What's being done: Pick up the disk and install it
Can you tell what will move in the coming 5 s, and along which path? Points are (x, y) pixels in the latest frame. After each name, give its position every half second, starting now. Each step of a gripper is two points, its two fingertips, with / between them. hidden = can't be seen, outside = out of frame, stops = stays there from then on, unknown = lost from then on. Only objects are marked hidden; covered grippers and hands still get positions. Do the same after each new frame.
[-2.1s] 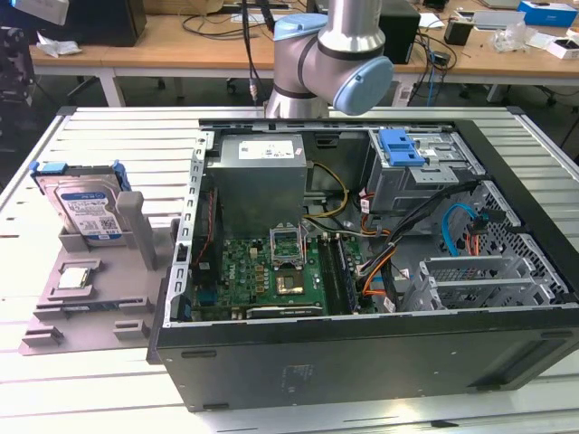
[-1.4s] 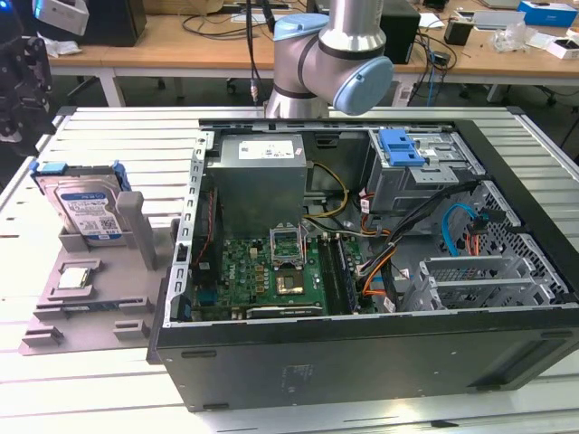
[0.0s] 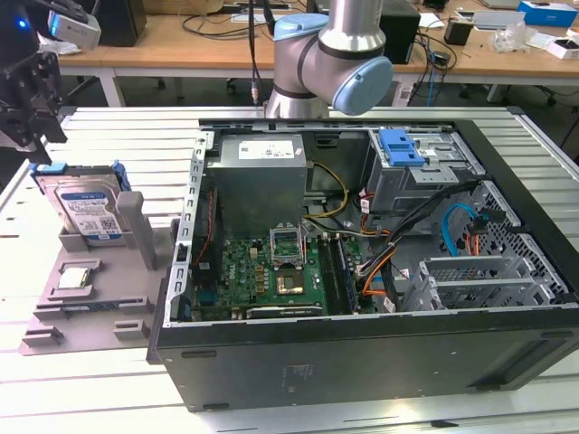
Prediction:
black robot gripper: (42, 165)/(58, 142) (48, 170)/(60, 148) (52, 176)/(64, 154) (56, 183)/(68, 161) (60, 190)/(71, 167) (64, 196)/(74, 173) (66, 200)/(76, 176) (67, 201)/(77, 178) (67, 201)/(76, 179) stops

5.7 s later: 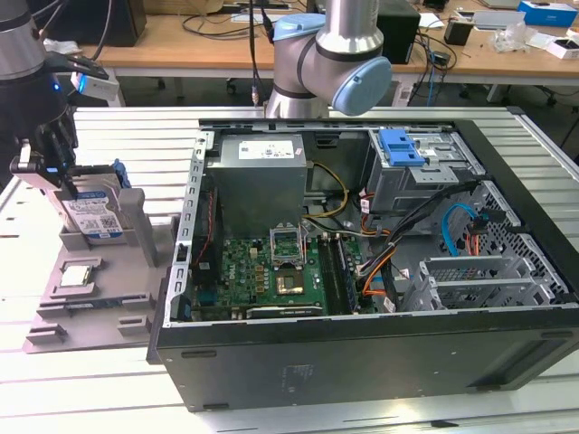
hard disk in blue caddy: (90, 203) (88, 198) (86, 193) (84, 189) (81, 182) (79, 177) (76, 171) (75, 165) (72, 159) (69, 151) (67, 142)
black robot gripper: (69, 199)/(73, 185) (66, 194)/(71, 181) (63, 189)/(68, 176) (61, 184)/(65, 171) (56, 177)/(61, 164) (53, 171)/(58, 158) (50, 165)/(55, 151) (46, 158)/(51, 144) (42, 151)/(48, 137) (38, 143)/(43, 129) (33, 133)/(39, 119)

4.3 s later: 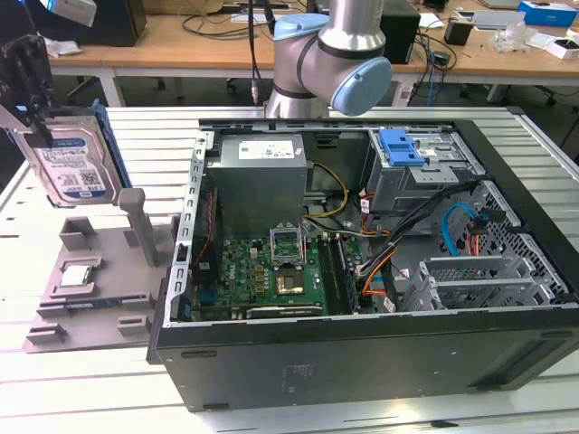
hard disk in blue caddy: (71, 155) (68, 146) (65, 136) (61, 126) (58, 114) (54, 102) (50, 90) (46, 77) (42, 65) (37, 53) (32, 41)
black robot gripper: (40, 146)/(45, 133) (35, 137)/(41, 123) (29, 126)/(36, 113) (24, 114)/(30, 101) (17, 100)/(24, 88) (13, 92)/(20, 80) outside outside outside outside outside

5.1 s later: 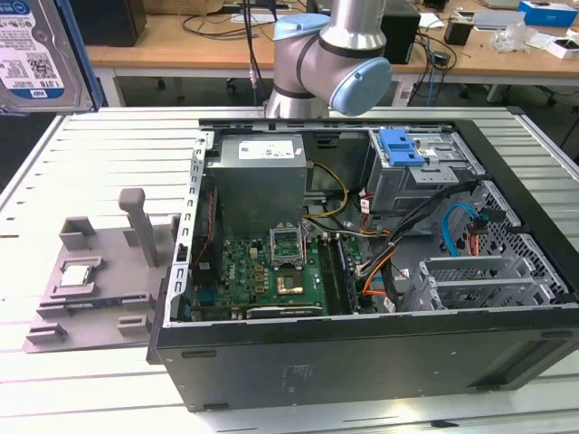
hard disk in blue caddy: (31, 39) (26, 27) (21, 15) (18, 7) (17, 3) (19, 3) (21, 2) (24, 2) (41, 2) (58, 3) (75, 3)

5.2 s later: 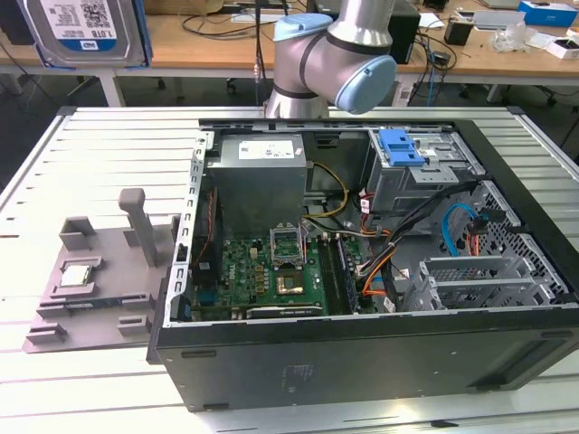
hard disk in blue caddy: (81, 4) (97, 10) (112, 17) (126, 28) (139, 38) (151, 45) (163, 51) (175, 58) (190, 64) (200, 65) (216, 65)
black robot gripper: outside outside outside outside outside outside outside (150, 33)/(154, 23) (167, 40)/(169, 29) (177, 41)/(180, 30) (194, 42)/(196, 31)

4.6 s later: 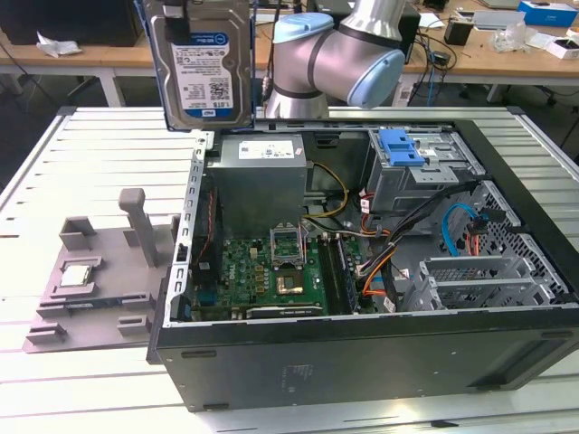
hard disk in blue caddy: (202, 65) (219, 65) (234, 65) (246, 65) (260, 65) (270, 65) (281, 65) (293, 65) (305, 65) (318, 65) (328, 66)
black robot gripper: (179, 42)/(182, 31) (198, 42)/(200, 31) (214, 42)/(216, 32) (226, 43)/(228, 32) (241, 43)/(242, 32) (252, 43)/(253, 33) (264, 43)/(265, 33) (276, 44)/(277, 33) (289, 44)/(289, 33) (303, 44)/(302, 33) (313, 45)/(312, 34)

